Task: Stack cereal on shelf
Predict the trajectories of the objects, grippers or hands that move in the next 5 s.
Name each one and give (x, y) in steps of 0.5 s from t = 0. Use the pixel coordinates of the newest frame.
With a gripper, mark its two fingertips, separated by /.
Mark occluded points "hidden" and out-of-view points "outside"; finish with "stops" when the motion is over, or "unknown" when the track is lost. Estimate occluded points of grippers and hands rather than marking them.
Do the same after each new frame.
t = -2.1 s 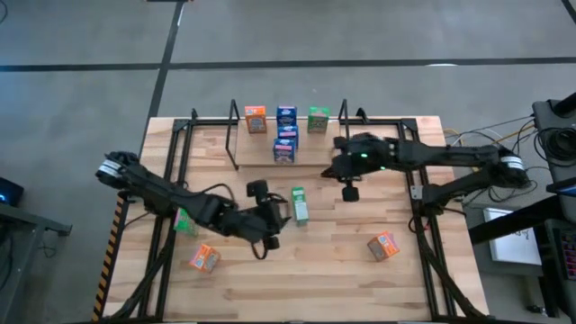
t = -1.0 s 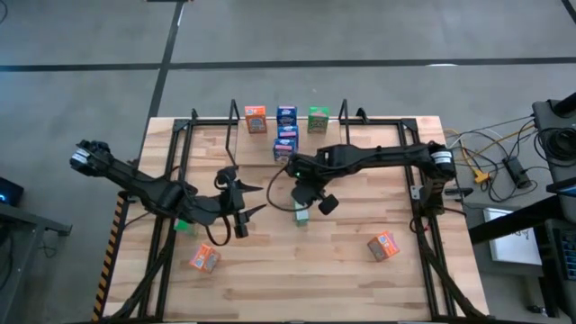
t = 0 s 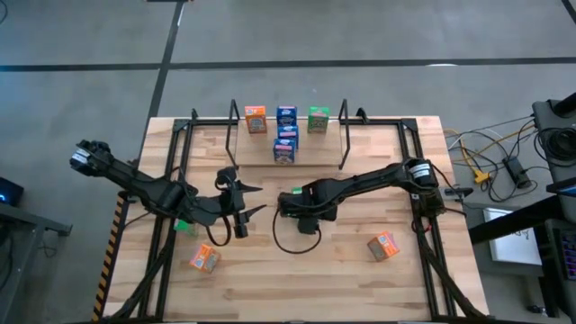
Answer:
green cereal box: (300, 206) (301, 205) (306, 203) (311, 200) (305, 186) stops
robot's left gripper: (262, 190)/(265, 204) (262, 190)/(265, 204) (264, 193)/(267, 207) (274, 203)/(274, 218) (275, 190)/(278, 209) (289, 179)/(294, 199) (295, 178)/(299, 196) stops
robot's right gripper: (309, 212)/(293, 209) (308, 215)/(295, 213) (306, 214)/(298, 210) (315, 205)/(310, 197) (308, 188)/(307, 178) (305, 188)/(304, 178) (305, 188)/(305, 178) (305, 189)/(305, 178) (306, 190)/(305, 175) (310, 187)/(310, 172) (302, 191)/(301, 176)

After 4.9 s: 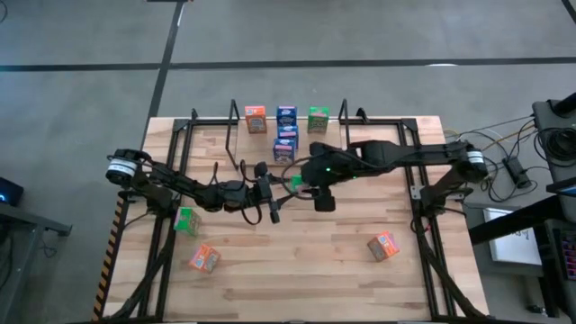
green cereal box: (304, 184) (304, 184) (304, 184) (305, 184) (310, 169) (316, 145) (318, 136) (317, 137) (320, 136) stops
robot's left gripper: (294, 181)/(298, 193) (293, 180)/(296, 191) (293, 180)/(296, 191) (292, 179)/(296, 192) (281, 171)/(286, 189) (271, 164)/(276, 183) stops
robot's right gripper: (303, 191)/(301, 176) (304, 190)/(303, 176) (305, 189)/(304, 177) (306, 188)/(305, 179) (313, 169)/(313, 160) (321, 141)/(322, 133) (319, 137)/(319, 129) (319, 138)/(320, 131) (321, 136)/(322, 129) stops

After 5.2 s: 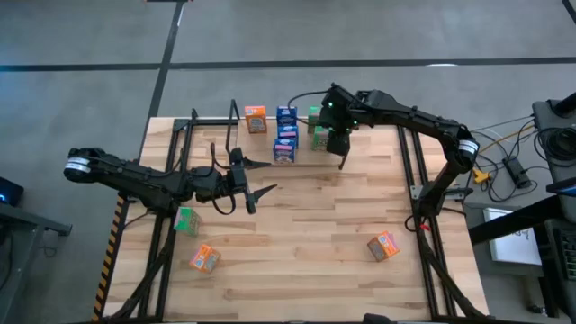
robot's left gripper: (271, 165)/(277, 184) (271, 165)/(277, 184) (271, 165)/(277, 184) (271, 165)/(277, 184) (271, 165)/(276, 184) (271, 165)/(276, 184) (266, 160)/(273, 176) (263, 153)/(265, 156) (269, 150)/(269, 150) stops
robot's right gripper: (328, 135)/(330, 128) (334, 133)/(335, 133) (334, 136)/(334, 136) (332, 134)/(332, 134) (330, 131)/(330, 131) (332, 140)/(332, 140) (320, 151)/(320, 151) (315, 158)/(315, 158) stops

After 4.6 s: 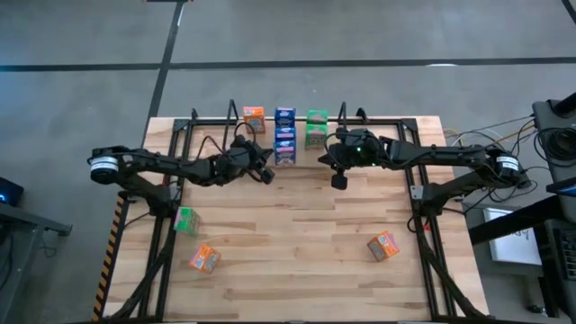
robot's left gripper: (273, 151)/(273, 151) (273, 151)/(273, 151) (275, 162)/(275, 162) (278, 167)/(278, 167) (282, 161)/(282, 161) (279, 157)/(279, 157) (278, 156)/(278, 156) (278, 156)/(278, 156) (278, 155)/(278, 155) (282, 159)/(282, 159) (284, 165)/(284, 165)

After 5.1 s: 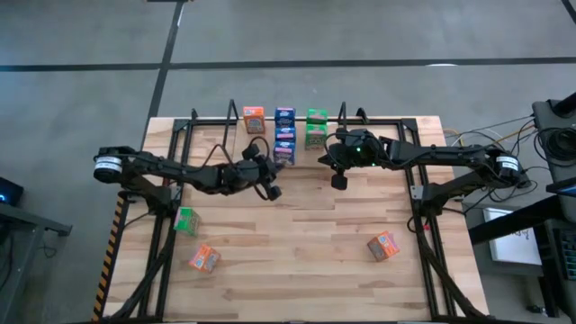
green cereal box: (187, 221) (187, 221) (187, 221) (187, 221) (187, 221) (187, 221) (187, 221) (188, 221) (190, 221) (192, 221) (212, 212)
robot's left gripper: (284, 166)/(284, 166) (285, 190)/(285, 190) (231, 199)/(231, 199) (204, 210)/(204, 210) (182, 209)/(193, 213) (176, 210)/(191, 215) (177, 210)/(191, 215) (180, 213)/(194, 218) (185, 215)/(198, 220) (187, 216)/(198, 220) (199, 213)/(206, 216)

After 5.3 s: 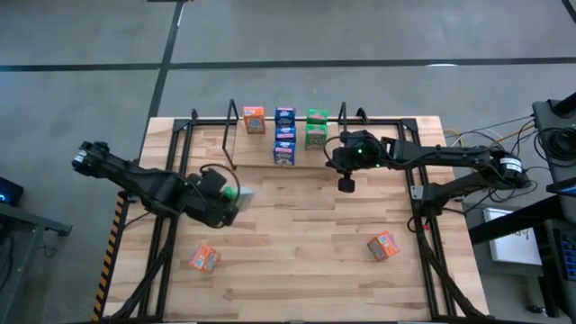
green cereal box: (238, 197) (283, 176) (308, 166) (323, 161) (322, 157) (321, 155) (319, 154) (317, 153) stops
robot's left gripper: (224, 195)/(231, 200) (267, 176)/(271, 184) (296, 161)/(298, 170) (314, 159)/(314, 168) (314, 146)/(315, 154) (314, 154)/(315, 163) (312, 154)/(313, 162) (311, 149)/(313, 159) (313, 147)/(316, 158) stops
robot's right gripper: (324, 166)/(324, 166) (334, 168)/(334, 168) (335, 182)/(335, 182) (336, 187)/(336, 187) (337, 187)/(337, 187) (337, 187)/(337, 187) (337, 187)/(337, 187) (337, 187)/(337, 187) (337, 187)/(337, 187) (335, 186)/(335, 186) (315, 172)/(315, 172)

